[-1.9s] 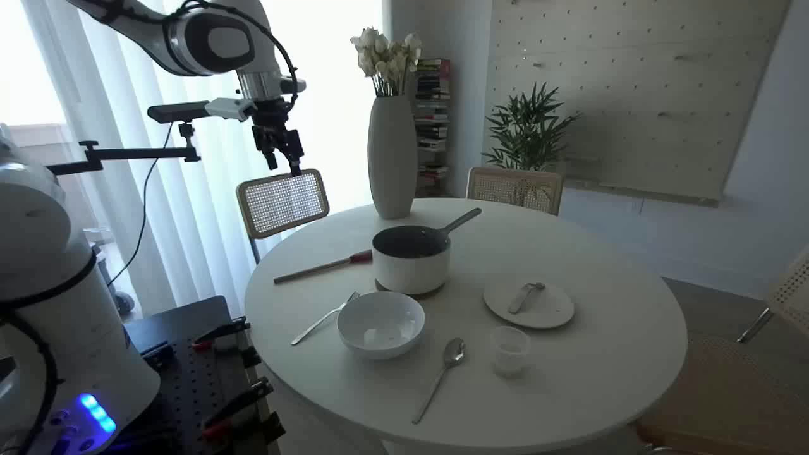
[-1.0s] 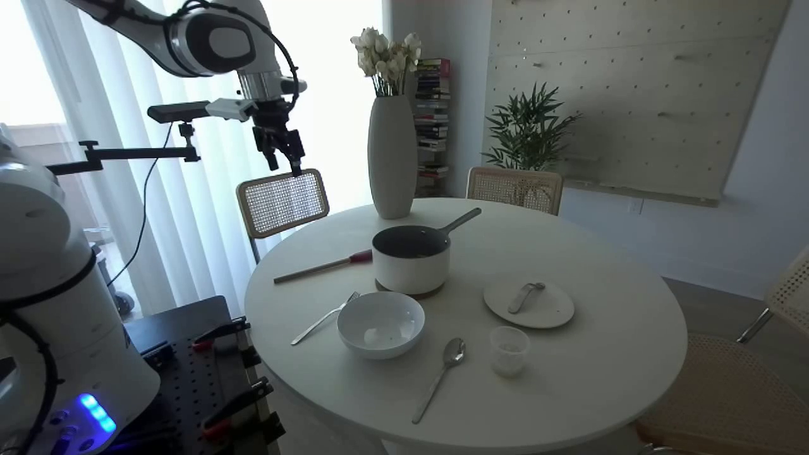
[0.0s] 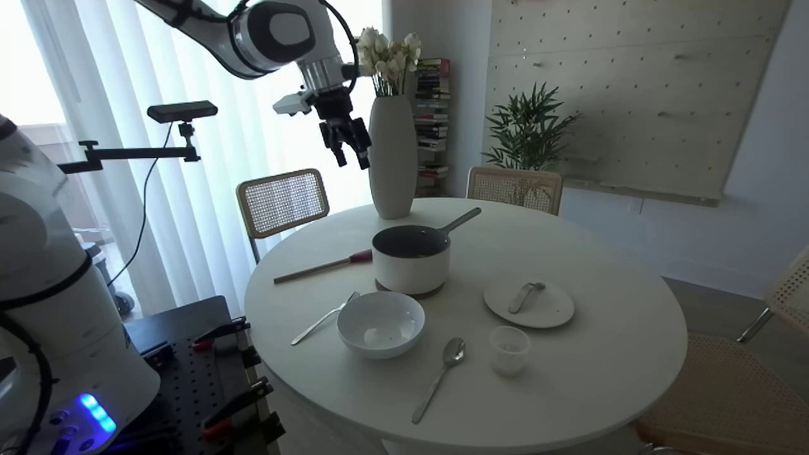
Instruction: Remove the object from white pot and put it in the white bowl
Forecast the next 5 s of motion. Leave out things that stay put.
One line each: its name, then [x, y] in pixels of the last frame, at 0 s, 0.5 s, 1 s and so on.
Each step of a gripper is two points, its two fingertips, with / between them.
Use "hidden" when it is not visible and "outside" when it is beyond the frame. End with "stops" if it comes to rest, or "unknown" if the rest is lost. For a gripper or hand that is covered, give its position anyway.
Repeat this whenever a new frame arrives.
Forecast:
gripper: [366, 168]/[345, 166] [416, 179]/[390, 176] [436, 190]/[409, 185] [430, 205]/[405, 196] [427, 213]/[403, 203] [423, 219]/[399, 208] [417, 230]/[394, 218] [413, 236]/[390, 224] [410, 240]/[388, 228] [414, 246]/[391, 235] [421, 250]/[396, 239]

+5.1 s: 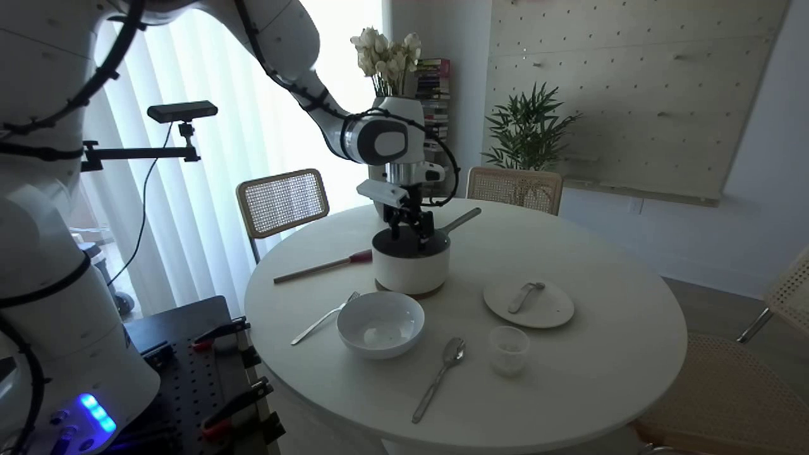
gripper: [422, 250]/[398, 239] [426, 249]/[402, 240] [431, 250]/[407, 242] [432, 256]/[408, 248] [434, 260]/[410, 252] [436, 261]/[412, 253] [436, 262]/[413, 254] [436, 264]/[412, 256] [432, 263]/[415, 258] [427, 262]/[420, 260] [428, 262]/[422, 261]

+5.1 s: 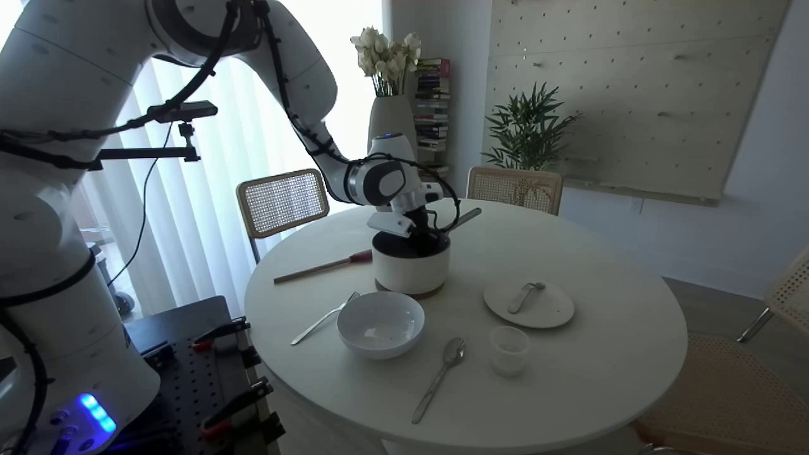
green leafy vegetable: hidden hidden hidden [406, 222] [398, 222] [383, 220] [356, 234] [339, 254] [346, 268] [360, 279] [362, 297]
gripper: [431, 262]/[424, 260] [435, 255]/[429, 253] [431, 241]/[425, 239] [413, 230]/[408, 227] [403, 217]/[398, 214] [386, 217]/[380, 214] [355, 234]/[350, 231] [332, 257]/[327, 254] [349, 265]/[344, 262] [359, 281]/[354, 278] [360, 299]/[355, 295]

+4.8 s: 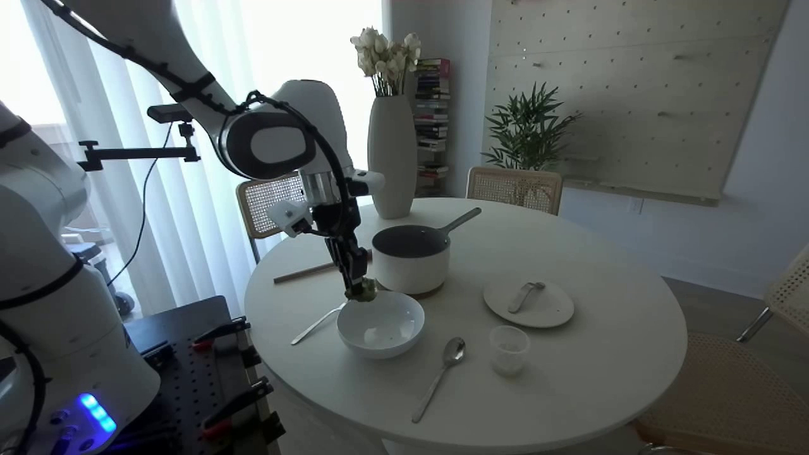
green leafy vegetable: [362, 291] [363, 305] [365, 312] [368, 321] [370, 330] [372, 337] stops
gripper: [359, 293]/[354, 289] [360, 307]/[355, 303] [362, 314]/[357, 310] [370, 317]/[365, 313] [374, 326]/[368, 321] [385, 324]/[366, 312] [392, 311]/[370, 299] [395, 288]/[373, 279] [389, 262]/[365, 254] [392, 250]/[368, 243] [392, 250]/[368, 243]

